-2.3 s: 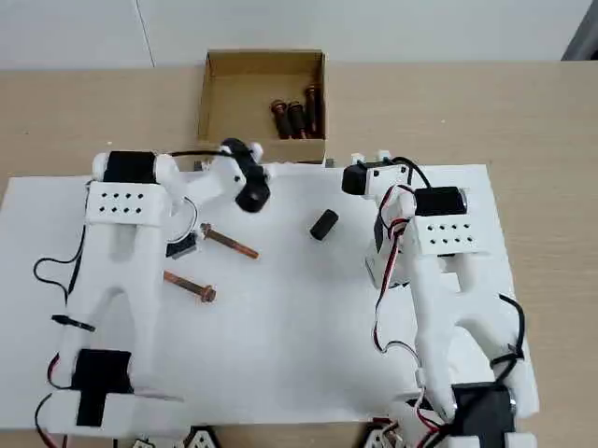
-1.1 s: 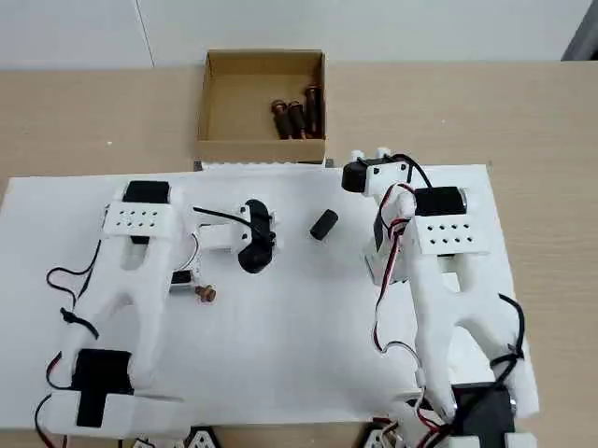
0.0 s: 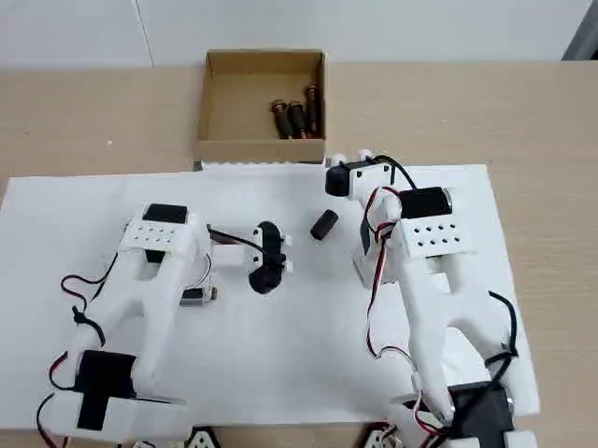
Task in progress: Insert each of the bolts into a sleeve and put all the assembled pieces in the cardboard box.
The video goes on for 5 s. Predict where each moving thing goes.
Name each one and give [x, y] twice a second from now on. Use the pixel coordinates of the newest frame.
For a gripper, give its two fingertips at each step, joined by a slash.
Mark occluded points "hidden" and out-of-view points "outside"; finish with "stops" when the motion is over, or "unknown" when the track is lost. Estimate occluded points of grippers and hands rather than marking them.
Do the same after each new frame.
copper bolt: [187, 286] [196, 245] [205, 205] [214, 165] [201, 194] [206, 220] [223, 236] [248, 245] [258, 241] [260, 242] [269, 250]
black sleeve: hidden hidden hidden [388, 226] [382, 220] [354, 231] [323, 255] [299, 269] [283, 277] [283, 277] [288, 275]
left gripper: [198, 284]/[194, 296] [201, 240]/[203, 248] [204, 195]/[212, 201] [207, 151]/[221, 153] [189, 175]/[207, 175] [187, 202]/[207, 200] [202, 220]/[221, 216] [228, 229]/[247, 224] [236, 226]/[255, 220] [238, 226]/[258, 221] [248, 234]/[267, 230]
right gripper: [377, 267]/[394, 264] [378, 257]/[396, 253] [380, 247]/[397, 242] [381, 237]/[399, 231] [373, 230]/[391, 227] [345, 237]/[363, 233] [313, 260]/[332, 253] [290, 277]/[309, 268] [275, 284]/[293, 272] stops

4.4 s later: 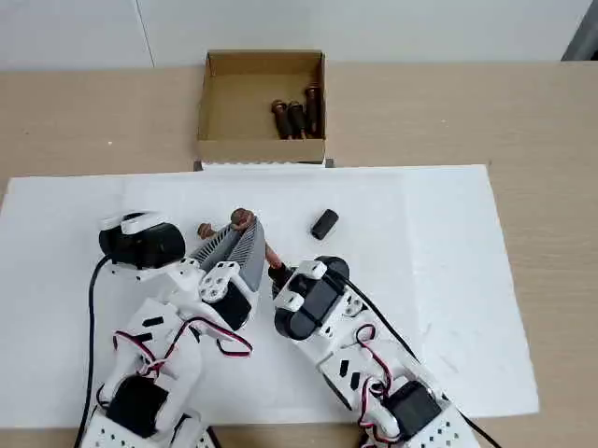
copper bolt: [258, 241] [267, 249] [279, 267] [282, 271] hidden [301, 273] [325, 260] [327, 232] hidden hidden hidden
black sleeve: [282, 277] [287, 276] [286, 275] [283, 271] [287, 275] [299, 271] [323, 257] [323, 215] [309, 144] [295, 91] hidden
left gripper: [236, 225]/[256, 219] [246, 233]/[265, 228] [259, 251]/[278, 248] [250, 250]/[295, 264] [247, 239]/[289, 252] [234, 224]/[243, 226] [184, 229]/[192, 231] [188, 235]/[196, 236] [191, 236]/[198, 237] stops
right gripper: [275, 285]/[292, 272] [278, 282]/[296, 269] [277, 281]/[295, 267] [276, 281]/[294, 267] [277, 282]/[295, 268] [291, 277]/[308, 266] [314, 262]/[334, 254] [313, 222]/[333, 214] [300, 148]/[319, 142] [282, 97]/[299, 90] [257, 104]/[273, 95]

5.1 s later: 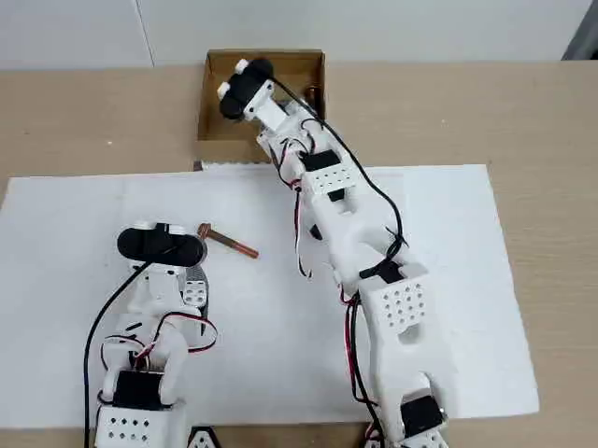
left gripper: [192, 237]/[200, 238] [192, 237]/[200, 238] [192, 237]/[200, 238] [192, 237]/[200, 238] [192, 237]/[200, 238] [192, 237]/[200, 238] [192, 237]/[200, 238] [192, 237]/[200, 238] [179, 231]/[187, 232] [159, 223]/[166, 224] [144, 234]/[156, 234]
right gripper: [252, 105]/[267, 96] [258, 115]/[277, 103] [264, 124]/[287, 111] [287, 149]/[312, 141] [315, 178]/[341, 177] [307, 215]/[336, 222] [308, 218]/[333, 223] [309, 221]/[330, 223] [309, 206]/[328, 208] [315, 193]/[334, 196] [349, 237]/[367, 240]

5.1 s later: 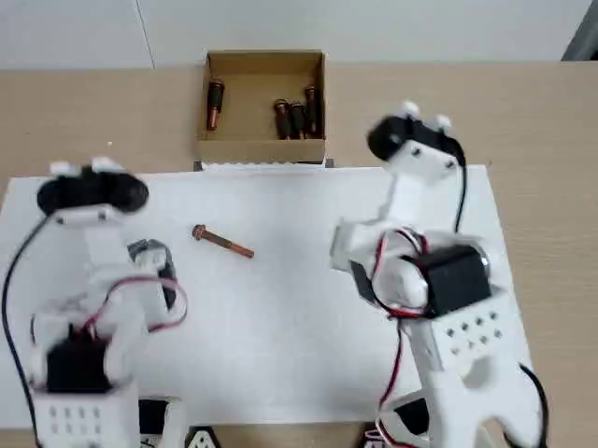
copper bolt: [223, 242] [223, 242] [223, 242] [223, 242] [222, 242] [221, 242] [221, 243] [220, 243] [238, 218] [245, 220] [237, 245]
black sleeve: hidden hidden [433, 280] [430, 284] [430, 284] [430, 284] [430, 285] [430, 285] [432, 286] [430, 284] [409, 277]
left gripper: [141, 243]/[155, 243] [163, 239]/[182, 223] [182, 258]/[207, 235] [182, 247]/[209, 224] [188, 246]/[212, 226] [193, 245]/[216, 228] [199, 245]/[219, 230] [205, 240]/[220, 231] [225, 205]/[239, 200] [234, 200]/[249, 197] [223, 224]/[240, 220]
right gripper: [358, 249]/[376, 253] [403, 277]/[420, 285] [420, 276]/[440, 288] [418, 280]/[439, 292] [418, 280]/[439, 292] [418, 281]/[439, 293] [418, 281]/[439, 293] [418, 281]/[439, 293] [419, 283]/[441, 292] [418, 282]/[441, 288] [397, 275]/[420, 277]

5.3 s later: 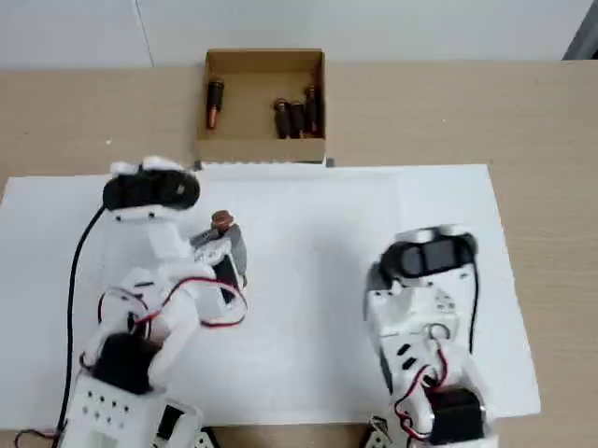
copper bolt: [232, 249] [230, 246] [230, 231] [251, 243] [252, 244] [266, 258] [275, 277] [279, 280] [286, 285] [316, 265] [351, 254]
black sleeve: [389, 273] [329, 273] [285, 274] [285, 274] [284, 271] [282, 275] [281, 279] [281, 280] [282, 279] [312, 260] [349, 249]
left gripper: [215, 230]/[235, 225] [209, 232]/[230, 224] [205, 220]/[226, 212] [226, 227]/[249, 219] [227, 228]/[249, 219] [243, 242]/[265, 236] [253, 260]/[275, 256] [249, 254]/[273, 252] [233, 238]/[263, 237] [197, 238]/[210, 237] [194, 246]/[203, 247]
right gripper: [377, 271]/[399, 270] [317, 276]/[338, 267] [276, 281]/[295, 267] [275, 281]/[294, 265] [274, 278]/[292, 259] [271, 280]/[289, 262] [270, 282]/[287, 264] [269, 283]/[287, 264] [267, 283]/[286, 264] [300, 265]/[320, 251] [337, 251]/[359, 244]

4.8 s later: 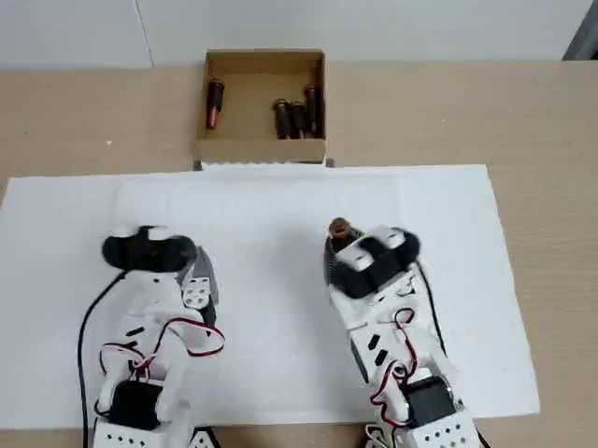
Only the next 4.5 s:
copper bolt: [348, 249] [357, 260] [347, 233] [314, 156] hidden hidden hidden hidden [266, 110] [266, 110]
black sleeve: [345, 245] [355, 257] [345, 231] [313, 151] [282, 92] hidden hidden hidden [266, 106] [266, 106]
right gripper: [333, 247]/[354, 238] [343, 257]/[365, 252] [333, 232]/[355, 226] [302, 155]/[322, 149] [272, 97]/[291, 91] [256, 84]/[277, 77] [249, 91]/[272, 83] [242, 95]/[267, 86] [257, 91]/[283, 82] [327, 105]/[353, 98]

